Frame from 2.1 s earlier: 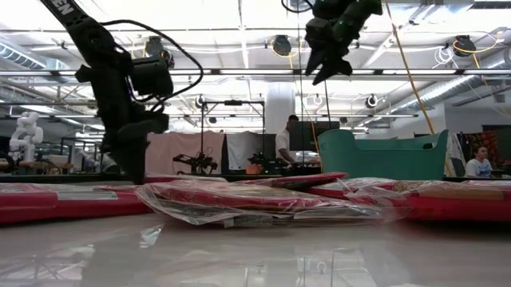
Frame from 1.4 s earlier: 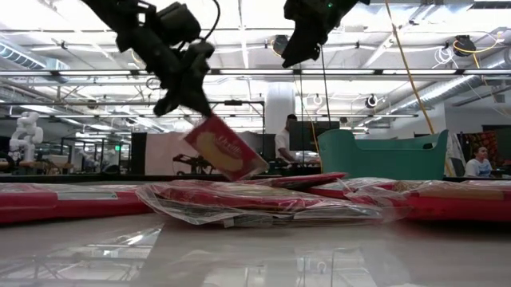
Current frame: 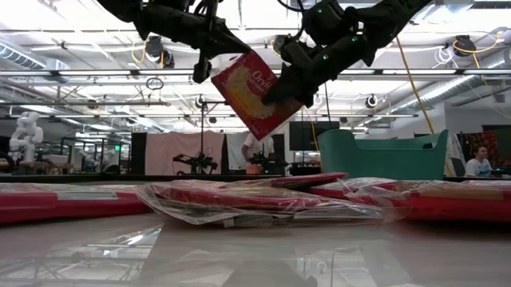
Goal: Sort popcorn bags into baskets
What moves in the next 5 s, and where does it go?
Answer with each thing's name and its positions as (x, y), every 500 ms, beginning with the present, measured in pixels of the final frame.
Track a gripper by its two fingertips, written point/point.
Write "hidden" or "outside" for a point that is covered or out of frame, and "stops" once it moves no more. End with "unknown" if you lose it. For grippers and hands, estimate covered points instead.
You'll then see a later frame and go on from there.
red popcorn bag: (257, 94) (262, 89) (291, 72) (294, 72) (295, 71) (293, 73) (288, 69) (281, 62) (273, 55) (277, 46) (290, 44)
robot's left gripper: (249, 49)/(249, 49) (242, 52)/(246, 36) (243, 64)/(250, 39) (263, 66)/(267, 42) (266, 60)/(267, 53) (265, 58)/(265, 55) (272, 64)/(273, 57) (267, 57)/(268, 55) (260, 46)/(260, 44) (262, 37)/(262, 34) (261, 41)/(261, 36)
robot's right gripper: (265, 101)/(268, 106) (273, 91)/(274, 93) (304, 71)/(304, 73) (309, 71)/(309, 72) (309, 69)/(309, 71) (308, 73)/(308, 75) (302, 70)/(302, 72) (307, 54)/(308, 63) (316, 48)/(318, 61) (310, 39)/(311, 49) (306, 43)/(306, 44)

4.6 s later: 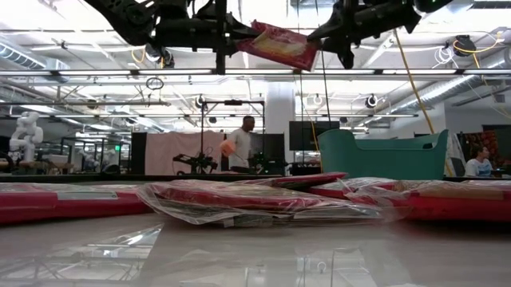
red popcorn bag: (278, 45) (292, 44) (307, 43) (335, 68) (372, 111) (375, 133) (373, 135) hidden hidden hidden hidden
robot's left gripper: (262, 37)/(262, 34) (260, 44)/(261, 37) (253, 63)/(257, 43) (251, 74)/(255, 58) (260, 64)/(262, 49) (264, 60)/(266, 44) (265, 60)/(267, 43) (264, 62)/(267, 46) (260, 73)/(263, 58) (256, 80)/(260, 65) (255, 81)/(259, 66)
robot's right gripper: (308, 40)/(309, 47) (308, 40)/(308, 40) (327, 28)/(327, 28) (355, 51)/(355, 51) (379, 89)/(379, 90) (375, 114)/(375, 114) (371, 117)/(373, 119) (371, 119)/(375, 121) (367, 122)/(370, 125) (389, 153)/(391, 154) (390, 164)/(392, 164)

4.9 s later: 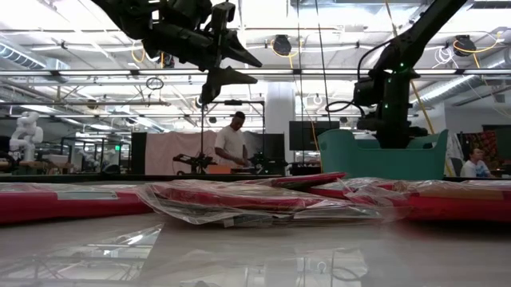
red popcorn bag: (287, 182) (287, 182) (287, 182) (287, 182) (289, 181) (291, 181) (315, 179) (316, 175) (318, 175) (318, 171) (303, 161)
robot's left gripper: (256, 80)/(260, 65) (254, 83)/(259, 68) (215, 120)/(222, 106) (195, 136)/(198, 120) (214, 164)/(213, 155) (225, 195)/(226, 194) (240, 177)/(240, 177) (243, 167)/(243, 167) (245, 164)/(245, 164) (245, 164)/(245, 164) (240, 145)/(241, 144)
robot's right gripper: (391, 164)/(393, 164) (380, 155)/(382, 155) (357, 98)/(359, 99) (349, 73)/(351, 75) (351, 62)/(352, 64) (358, 56)/(359, 59) (347, 58)/(348, 61) (341, 114)/(350, 128) (335, 150)/(350, 167) (319, 144)/(326, 160) (320, 136)/(321, 137)

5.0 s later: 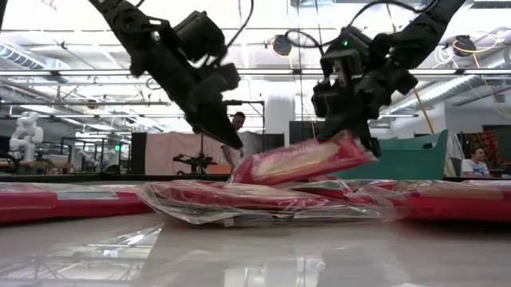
red popcorn bag: (303, 161) (315, 91) (328, 40) (338, 23) (349, 44) (360, 83) (370, 117) (372, 130) hidden hidden hidden
robot's left gripper: (240, 145)/(241, 144) (226, 106)/(229, 103) (225, 105)/(228, 101) (227, 103)/(230, 99) (229, 100)/(232, 95) (229, 99)/(232, 94) (229, 100)/(232, 95) (228, 101)/(231, 97) (226, 104)/(229, 100) (225, 106)/(228, 102) (190, 135)/(194, 132)
robot's right gripper: (320, 136)/(321, 137) (325, 66)/(325, 67) (347, 18)/(347, 18) (357, 8)/(357, 9) (363, 32)/(363, 32) (383, 75)/(383, 75) (374, 103)/(374, 103) (373, 117)/(373, 117) (365, 125)/(370, 126) (347, 117)/(355, 122) (335, 80)/(339, 87)

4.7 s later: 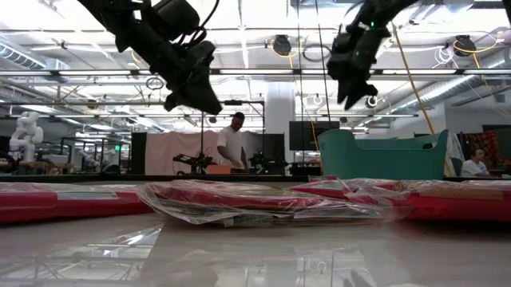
red popcorn bag: (265, 203) (265, 203) (265, 203) (267, 205) (269, 207) (264, 198) (267, 183) (267, 188) (263, 195) stops
robot's left gripper: (217, 114)/(220, 110) (176, 139)/(181, 134) (149, 130)/(169, 106) (133, 157)/(167, 123) (177, 195)/(207, 170) (250, 170)/(251, 169) (275, 147)/(275, 147) (280, 139)/(280, 139) (259, 163)/(261, 160) (233, 188)/(246, 173) (248, 181)/(259, 168)
robot's right gripper: (341, 104)/(347, 110) (333, 71)/(337, 79) (336, 60)/(341, 70) (355, 45)/(358, 59) (347, 28)/(349, 44) (346, 19)/(347, 36) (345, 30)/(344, 49) (326, 70)/(320, 105) (306, 122)/(302, 153) (306, 158)/(304, 184) (303, 176)/(300, 194)

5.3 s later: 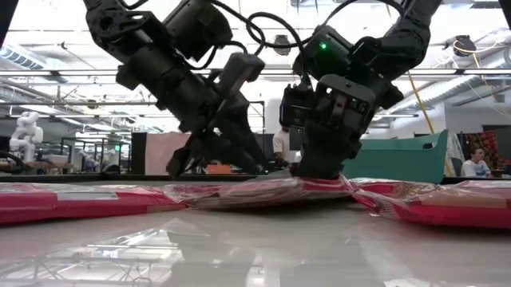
red popcorn bag: (265, 192) (269, 170) (268, 166) (254, 143) (232, 111) (230, 106) (234, 102) (243, 96) (286, 89) (327, 81) (347, 96)
robot's left gripper: (257, 169)/(263, 162) (239, 146)/(250, 129) (242, 181)/(263, 153) (251, 131)/(253, 127) (221, 103)/(221, 101) (224, 98)/(224, 97) (229, 91)/(230, 90) (233, 87)/(234, 84) (213, 94)/(215, 93) (206, 101)/(208, 100) (205, 102)/(207, 101)
robot's right gripper: (300, 190)/(300, 191) (288, 132)/(288, 132) (287, 130)/(287, 130) (293, 102)/(293, 105) (291, 37)/(294, 54) (257, 48)/(261, 65) (254, 78)/(256, 92) (260, 90)/(260, 92) (300, 82)/(300, 83) (337, 76)/(337, 77) (353, 91)/(354, 91)

